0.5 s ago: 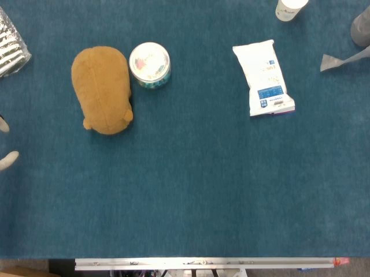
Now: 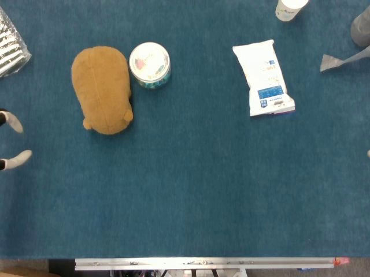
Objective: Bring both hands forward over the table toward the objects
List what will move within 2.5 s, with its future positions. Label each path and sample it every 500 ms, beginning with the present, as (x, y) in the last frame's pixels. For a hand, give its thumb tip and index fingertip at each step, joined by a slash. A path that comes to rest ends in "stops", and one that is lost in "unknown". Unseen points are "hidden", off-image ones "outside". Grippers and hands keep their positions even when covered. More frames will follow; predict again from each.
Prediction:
left robot hand: (29, 152)/(21, 130) (69, 154)/(45, 147) (58, 127)/(55, 155) (65, 128)/(69, 167) (61, 136)/(68, 175) (57, 136)/(66, 176)
right robot hand: outside (310, 161)/(344, 154) (263, 169)/(290, 165) (254, 165)/(271, 177) (265, 160)/(276, 177) (269, 160)/(279, 177)

